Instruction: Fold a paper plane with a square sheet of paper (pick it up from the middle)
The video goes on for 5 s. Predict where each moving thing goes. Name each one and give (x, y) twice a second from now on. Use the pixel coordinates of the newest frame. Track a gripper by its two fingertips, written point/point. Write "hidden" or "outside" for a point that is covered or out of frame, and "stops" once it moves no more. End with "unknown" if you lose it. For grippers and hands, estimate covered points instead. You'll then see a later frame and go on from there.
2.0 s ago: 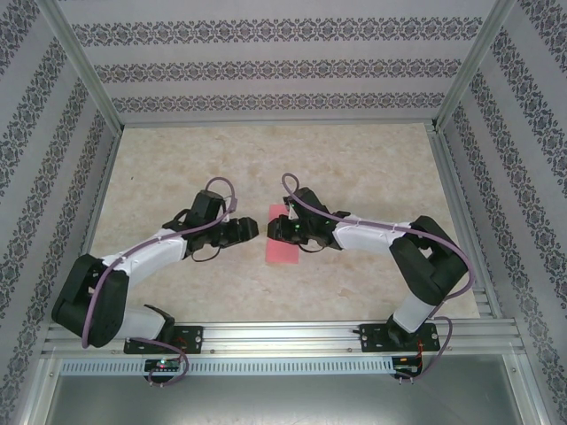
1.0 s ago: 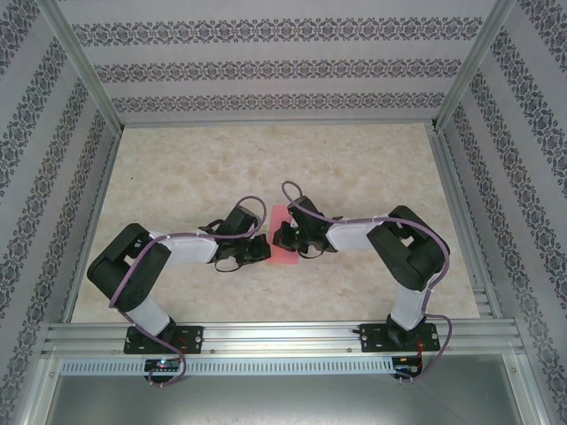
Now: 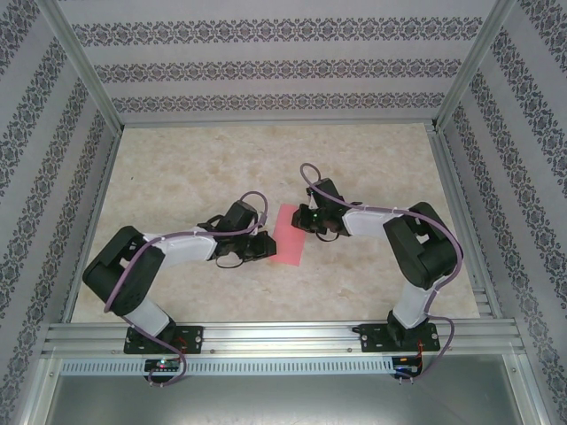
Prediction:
robot's left gripper: (273, 254)/(276, 253) (273, 241)/(277, 240) (275, 244)/(276, 244) (274, 241)/(276, 241) (274, 241)/(275, 241) (274, 241)/(275, 241) (274, 241)/(275, 241) (274, 241)/(276, 241) (277, 224)/(280, 223) (274, 228)/(276, 228) (274, 228)/(276, 228)
robot's right gripper: (293, 223)/(294, 223) (279, 234)/(280, 234) (289, 226)/(301, 230) (290, 251)/(305, 258) (284, 258)/(298, 265) (283, 262)/(294, 269) (277, 260)/(287, 267) (291, 261)/(291, 261) (293, 262)/(294, 262) (290, 254)/(290, 255) (283, 249)/(283, 249)

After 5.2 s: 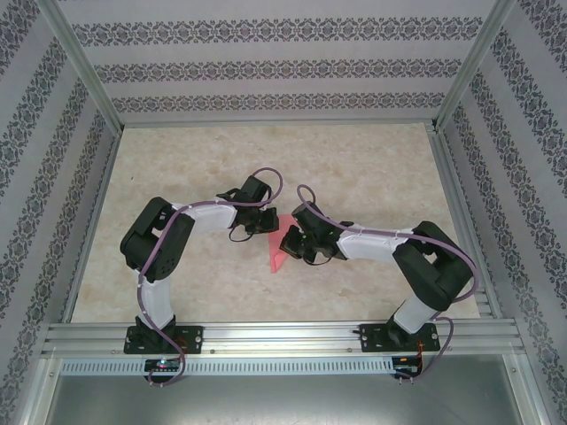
robot's left gripper: (274, 228)/(276, 228) (274, 228)/(276, 228) (274, 228)/(276, 228) (274, 228)/(276, 228) (275, 229)/(276, 229) (275, 229)/(277, 229) (275, 229)/(277, 229) (275, 229)/(277, 229) (275, 229)/(277, 229) (275, 229)/(277, 229) (253, 215)/(255, 215)
robot's right gripper: (282, 249)/(282, 249) (279, 248)/(279, 248) (278, 246)/(278, 246) (278, 246)/(278, 246) (279, 250)/(279, 250) (278, 248)/(278, 248) (278, 250)/(278, 250) (279, 250)/(279, 250) (279, 250)/(279, 250) (279, 250)/(279, 251) (271, 246)/(280, 251)

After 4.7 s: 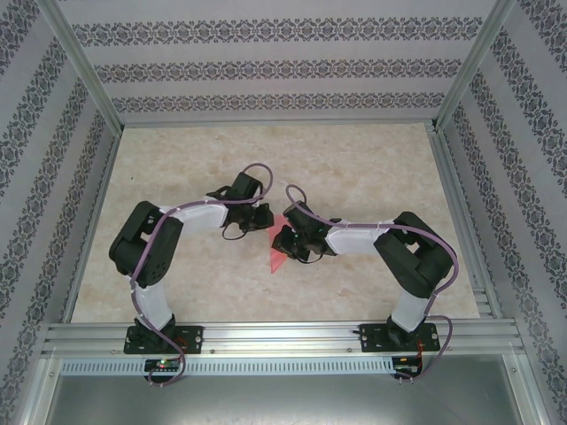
robot's left gripper: (268, 224)/(271, 224) (250, 222)/(253, 221) (259, 234)/(261, 233) (272, 247)/(273, 247) stops
robot's right gripper: (275, 248)/(280, 251) (269, 244)/(280, 251) (276, 249)/(279, 251) (279, 251)/(279, 251) (280, 251)/(280, 251) (285, 246)/(285, 246) (289, 251)/(289, 251) (291, 245)/(291, 245) (302, 241)/(302, 241) (291, 240)/(291, 240) (279, 258)/(279, 258)

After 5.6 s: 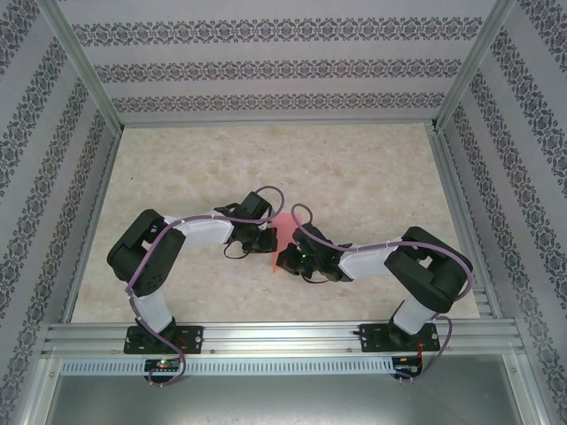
robot's left gripper: (273, 250)/(273, 250) (273, 250)/(273, 250) (273, 250)/(273, 250) (273, 250)/(273, 250) (274, 248)/(275, 248) (271, 254)/(275, 254) (277, 263)/(277, 263) stops
robot's right gripper: (277, 264)/(277, 264) (274, 268)/(274, 269) (271, 266)/(271, 266) (279, 251)/(279, 251) (292, 249)/(292, 250) (292, 249)/(292, 249) (292, 249)/(292, 249) (283, 249)/(283, 249) (281, 252)/(281, 252) (299, 240)/(299, 240) (294, 236)/(294, 236)

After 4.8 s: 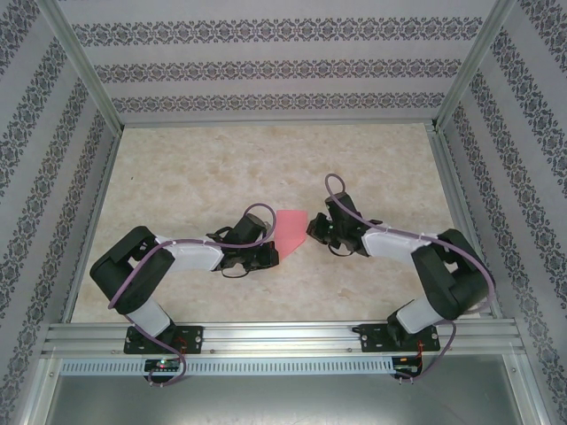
robot's left gripper: (276, 262)/(277, 262) (276, 262)/(277, 262) (274, 267)/(274, 267) (266, 268)/(266, 268) (279, 245)/(279, 245) (270, 241)/(270, 241) (269, 243)/(269, 242) (270, 240)/(270, 240) (281, 237)/(281, 237) (274, 243)/(275, 243) (273, 244)/(273, 243)
robot's right gripper: (308, 231)/(308, 231) (287, 249)/(288, 249) (286, 249)/(286, 249) (289, 248)/(290, 248) (304, 228)/(314, 236) (299, 236)/(309, 243) (292, 236)/(301, 242) (293, 236)/(302, 242) (293, 235)/(302, 242) (293, 235)/(301, 242) (290, 235)/(297, 240)

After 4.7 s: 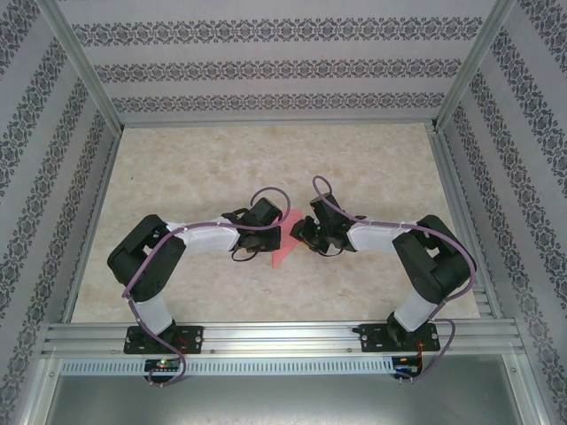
pink sheet of paper: (286, 232) (286, 232) (285, 231) (295, 220) (301, 233) stops
robot's left gripper: (273, 244)/(274, 244) (272, 244)/(273, 244) (271, 243)/(272, 243) (257, 225)/(276, 226) (255, 230)/(281, 238) (269, 237)/(286, 249) (282, 242)/(291, 254) (285, 242)/(290, 249) (285, 244)/(287, 247) (287, 247)/(289, 249) (289, 247)/(291, 248)
robot's right gripper: (293, 235)/(300, 241) (288, 233)/(293, 238) (289, 236)/(289, 237) (296, 222)/(296, 222) (303, 230)/(303, 230) (304, 236)/(305, 236) (302, 236)/(302, 236) (299, 232)/(302, 237) (301, 226)/(306, 236) (302, 215)/(313, 226) (299, 231)/(310, 237)

